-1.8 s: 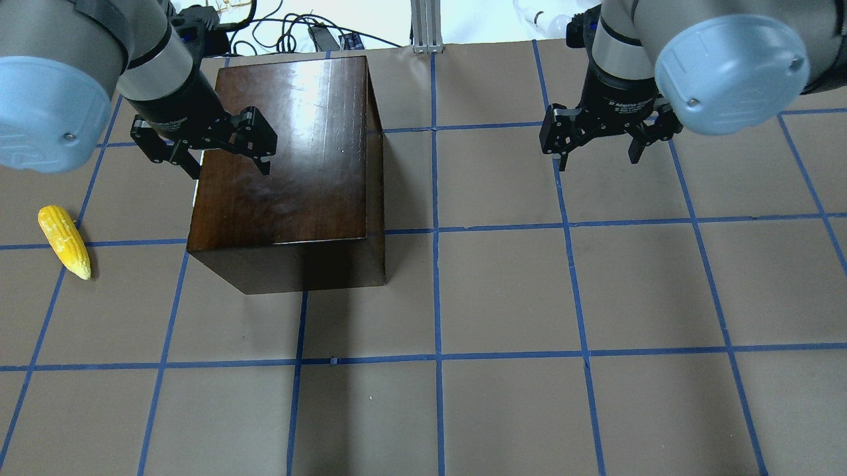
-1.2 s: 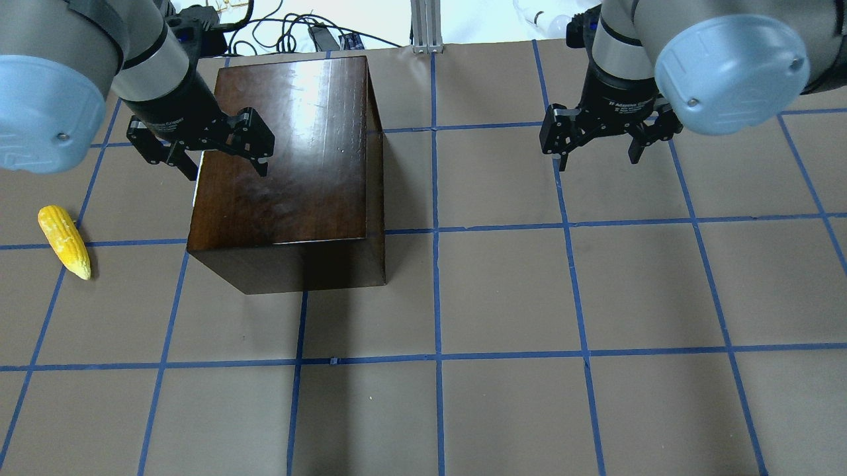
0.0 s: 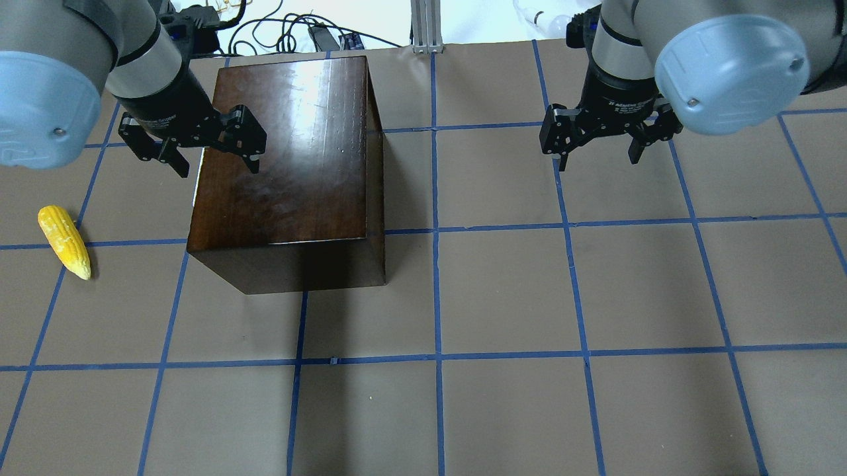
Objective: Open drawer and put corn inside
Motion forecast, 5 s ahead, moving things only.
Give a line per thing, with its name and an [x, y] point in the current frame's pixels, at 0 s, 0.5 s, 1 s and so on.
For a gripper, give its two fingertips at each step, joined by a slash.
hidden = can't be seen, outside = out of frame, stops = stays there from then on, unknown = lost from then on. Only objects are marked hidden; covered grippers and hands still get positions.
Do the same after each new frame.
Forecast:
robot's left gripper: [191, 172]/[254, 167] [191, 173]/[255, 168] [190, 173]/[253, 167] [168, 164]/[231, 157] [108, 144]/[167, 136] [91, 145]/[140, 138] [122, 151]/[163, 144] [151, 157]/[187, 149] [160, 170]/[194, 159] [161, 180]/[195, 165] [170, 186]/[202, 170]

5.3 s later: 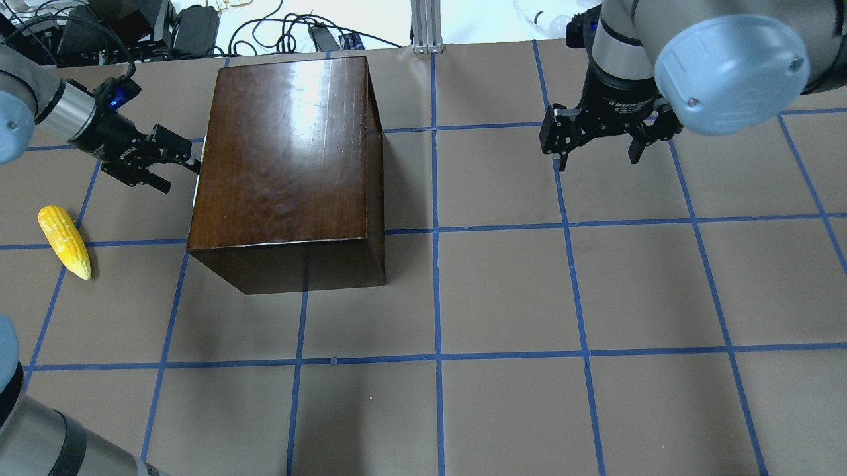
wooden drawer with white handle: [271, 175] [271, 175] [271, 175] [271, 175] [269, 175] [263, 175] [254, 176] [248, 176] [240, 176] [232, 177] [223, 177]
robot's left gripper: [174, 189]/[205, 172] [179, 192]/[210, 174] [185, 196]/[215, 179] [188, 201]/[217, 183] [184, 199]/[214, 182] [177, 200]/[206, 183] [169, 201]/[199, 183] [162, 202]/[191, 183] [153, 200]/[182, 182] [146, 199]/[176, 182] [136, 201]/[165, 185]

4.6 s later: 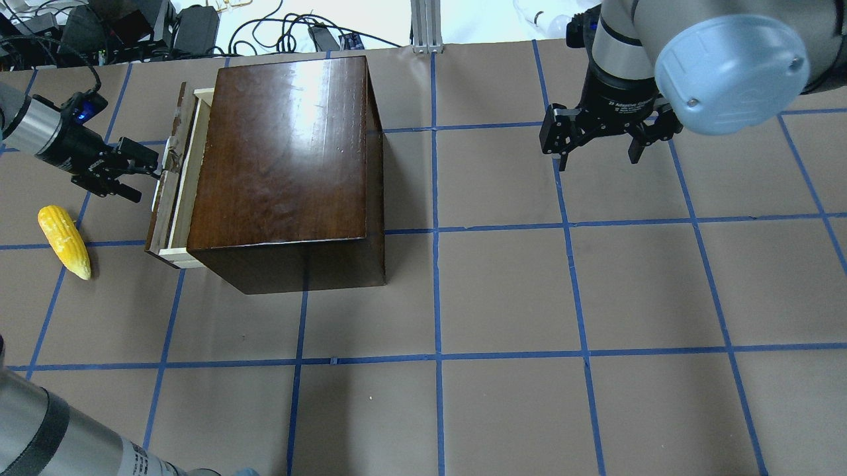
wooden drawer with white handle: [230, 177] [222, 177] [212, 178] [203, 178] [197, 178] stops
robot's left gripper: [145, 199]/[174, 182] [135, 202]/[164, 185] [127, 202]/[157, 186] [118, 203]/[149, 187] [111, 200]/[142, 185] [103, 198]/[135, 184] [77, 193]/[111, 178] [22, 197]/[62, 177] [10, 210]/[54, 190] [30, 231]/[73, 207] [36, 246]/[79, 222]

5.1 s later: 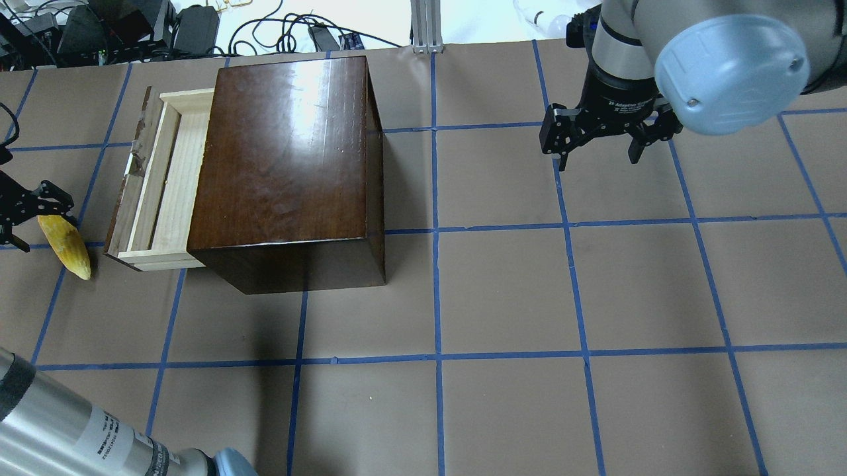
yellow corn cob: [64, 241] [62, 244] [50, 233] [42, 188] [43, 140] [96, 131] [129, 136] [155, 147] [176, 157] [181, 160] [185, 164]
robot's left gripper: [34, 249]/[78, 226] [42, 253]/[80, 230] [47, 235]/[65, 224] [20, 189]/[42, 181] [36, 133]/[50, 129] [88, 118]/[103, 116] [139, 135]/[152, 133] [164, 148]/[175, 146] [177, 154]/[188, 152] [166, 153]/[197, 149] [142, 139]/[191, 134]

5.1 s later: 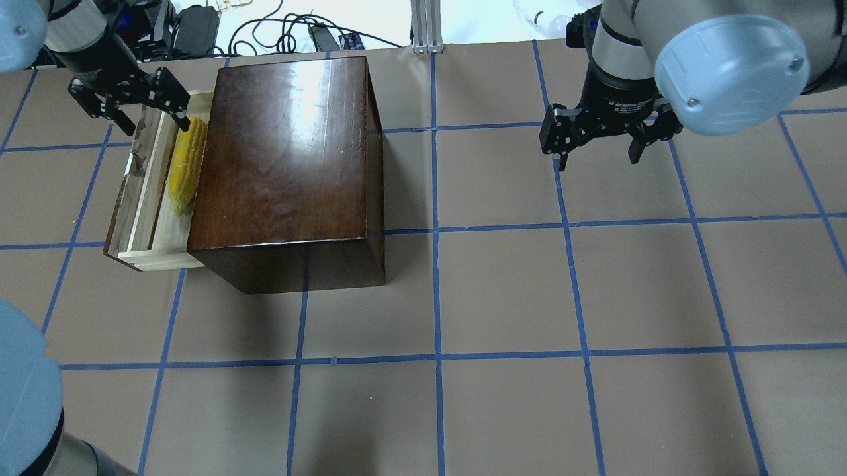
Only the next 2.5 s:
robot's left gripper: [134, 128]/[185, 124] [167, 93]/[222, 95] [229, 115]/[288, 118] [229, 149]/[290, 154] [207, 177]/[270, 179] [194, 192]/[259, 190]

